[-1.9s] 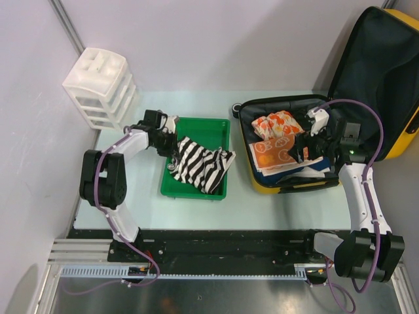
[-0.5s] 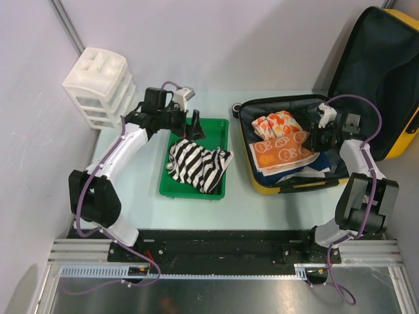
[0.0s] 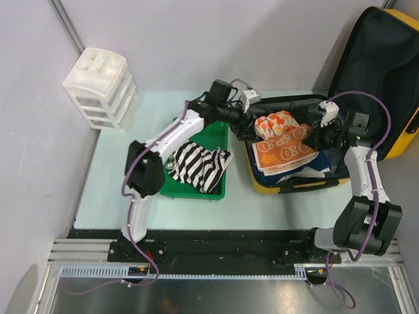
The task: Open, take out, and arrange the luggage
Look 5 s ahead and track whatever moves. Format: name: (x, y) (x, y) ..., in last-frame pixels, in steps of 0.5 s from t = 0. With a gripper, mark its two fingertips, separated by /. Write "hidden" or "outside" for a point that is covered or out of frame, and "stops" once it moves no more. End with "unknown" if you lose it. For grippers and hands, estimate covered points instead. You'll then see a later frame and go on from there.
orange bunny towel: (283, 150) (280, 148) (261, 152) (241, 155) (221, 158) (202, 160) (201, 158) stops
robot's left gripper: (251, 126)/(258, 139) (268, 123)/(271, 141) (263, 120)/(261, 143) (248, 149)/(248, 154) (213, 166)/(213, 166) (203, 148)/(204, 148) (196, 132)/(204, 138) (178, 102)/(191, 116) (186, 122)/(197, 134) (184, 129)/(195, 141) (197, 118)/(207, 133)
robot's right gripper: (304, 141)/(304, 141) (293, 137)/(293, 137) (270, 140)/(270, 140) (251, 146)/(251, 146) (251, 151)/(264, 125) (259, 149)/(274, 126) (275, 143)/(294, 126) (280, 151)/(294, 135) (262, 163)/(265, 144) (259, 161)/(260, 151) (267, 144)/(267, 143)

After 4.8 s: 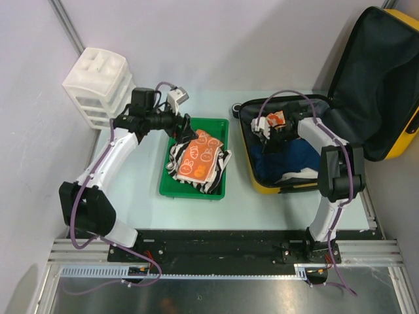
navy blue cloth: (289, 160) (293, 152) (291, 151) (285, 148) (272, 144) (260, 139) (208, 107) (196, 120) (202, 153) (199, 163) (198, 162)
robot's left gripper: (187, 124)/(199, 136) (228, 117)/(239, 131) (258, 133)/(268, 144) (268, 140)/(268, 140) (264, 136)/(264, 136) (249, 132)/(249, 132) (192, 86)/(192, 86) (181, 105)/(181, 105) (188, 159)/(188, 159) (184, 164)/(184, 164) (198, 140)/(195, 145)
robot's right gripper: (263, 152)/(263, 151) (273, 136)/(274, 136) (274, 133)/(275, 133) (275, 133)/(275, 133) (274, 140)/(284, 122) (288, 131)/(303, 116) (286, 127)/(303, 111) (279, 129)/(295, 113) (280, 133)/(296, 116) (281, 136)/(296, 119) (285, 137)/(301, 121)

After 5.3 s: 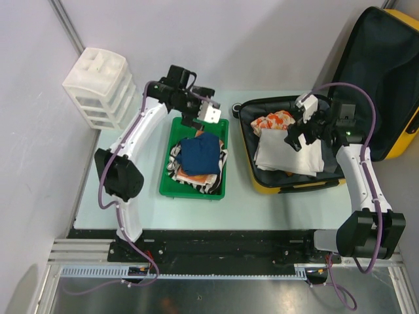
white cloth: (289, 153) (289, 153) (289, 153) (288, 153) (290, 152) (290, 152) (291, 149) (294, 149) (289, 151) (260, 166) (229, 181)
robot's left gripper: (207, 100)/(201, 122) (169, 63)/(188, 81) (151, 57)/(176, 69) (168, 81)/(188, 93) (175, 84)/(193, 98) (175, 87)/(193, 101) (187, 91)/(202, 108) (226, 114)/(228, 140) (257, 126)/(251, 150) (263, 121)/(259, 144) (238, 140)/(238, 140)
robot's right gripper: (285, 139)/(301, 124) (261, 167)/(272, 153) (263, 167)/(268, 159) (272, 157)/(272, 157) (262, 167)/(270, 154) (265, 163)/(267, 160) (274, 152)/(275, 152) (280, 142)/(280, 142) (282, 134)/(282, 134) (268, 137)/(268, 137) (251, 145)/(256, 126)

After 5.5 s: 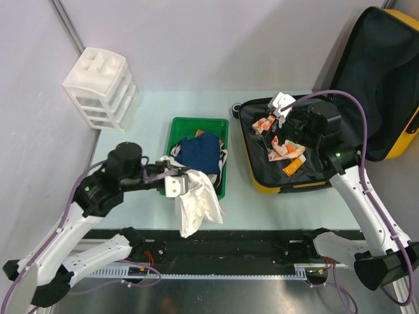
white cloth: (196, 198) (197, 180) (198, 158) stops
orange floral cloth: (280, 136) (280, 136) (280, 136) (280, 136) (280, 136) (280, 134) (280, 132) (280, 128) (281, 124) (264, 132) (240, 146)
robot's left gripper: (192, 170)/(192, 170) (192, 144)/(192, 144) (205, 131)/(205, 133) (197, 96)/(205, 117) (184, 97)/(197, 118) (184, 99)/(196, 120) (184, 99)/(196, 120) (184, 99)/(197, 120) (192, 98)/(203, 118) (207, 100)/(215, 123) (236, 111)/(239, 138)
robot's right gripper: (251, 135)/(266, 112) (257, 132)/(274, 112) (269, 130)/(287, 112) (279, 133)/(298, 122) (273, 151)/(288, 137) (275, 163)/(283, 146) (273, 158)/(278, 145) (285, 139)/(285, 139) (292, 122)/(292, 122) (287, 114)/(287, 114) (254, 126)/(254, 126)

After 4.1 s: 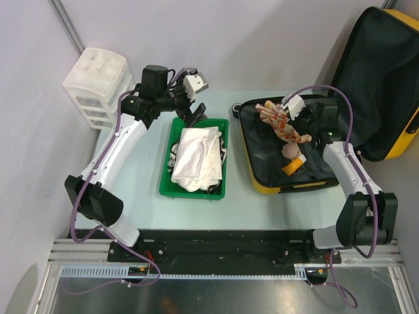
green plastic tray: (194, 158) (194, 158) (194, 158) (194, 158) (194, 158) (194, 158) (194, 158) (194, 158) (193, 159) (179, 164) (156, 170)
black and white striped cloth: (198, 166) (198, 166) (198, 166) (198, 166) (198, 166) (198, 166) (198, 166) (198, 166) (196, 167) (182, 172) (160, 178)
white cloth: (198, 159) (198, 159) (198, 159) (198, 159) (197, 161) (197, 163) (197, 164) (197, 164) (195, 165) (181, 171) (157, 178)
orange floral cloth: (281, 122) (257, 136) (237, 149) (232, 152) (218, 149) (203, 146) (198, 147) (196, 149) (193, 152) (179, 160) (155, 164)
robot's left gripper: (195, 96)/(206, 117) (219, 104)/(224, 129) (238, 117)/(240, 142) (235, 143)/(235, 143) (195, 111)/(195, 111) (198, 154)/(198, 158) (195, 144)/(199, 168) (213, 96)/(230, 109) (218, 122)/(231, 134) (202, 139)/(213, 152) (187, 133)/(198, 149)
robot's right gripper: (292, 119)/(292, 119) (280, 116)/(280, 116) (247, 130)/(247, 130) (239, 132)/(239, 132) (250, 129)/(264, 107) (261, 129)/(277, 109) (262, 130)/(277, 110) (269, 131)/(286, 113) (287, 136)/(307, 119) (289, 137)/(308, 120) (286, 134)/(305, 121)

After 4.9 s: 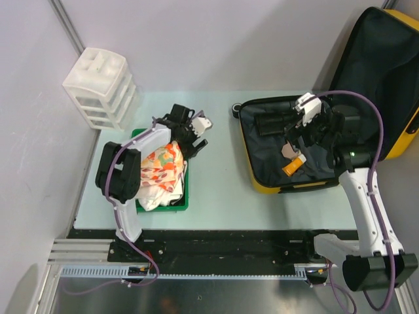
black leather roll pouch: (278, 124) (278, 124) (278, 124) (277, 116) (273, 96) (242, 111) (226, 119) (223, 126) (222, 140) (216, 150) (212, 151)
robot's left gripper: (185, 140)/(195, 155) (187, 96)/(202, 116) (183, 108)/(198, 126) (179, 107)/(195, 125) (194, 102)/(208, 120) (207, 108)/(215, 128) (210, 116)/(216, 134) (192, 112)/(200, 128) (163, 114)/(175, 126) (194, 139)/(203, 148) (198, 153)/(199, 154)
robot's right gripper: (286, 135)/(305, 120) (284, 137)/(293, 127) (278, 133)/(286, 122) (286, 120)/(286, 120) (284, 96)/(284, 96) (253, 112)/(253, 112) (238, 119)/(238, 119) (233, 125)/(233, 125) (232, 154)/(232, 154) (222, 161)/(222, 161) (218, 164)/(218, 164)

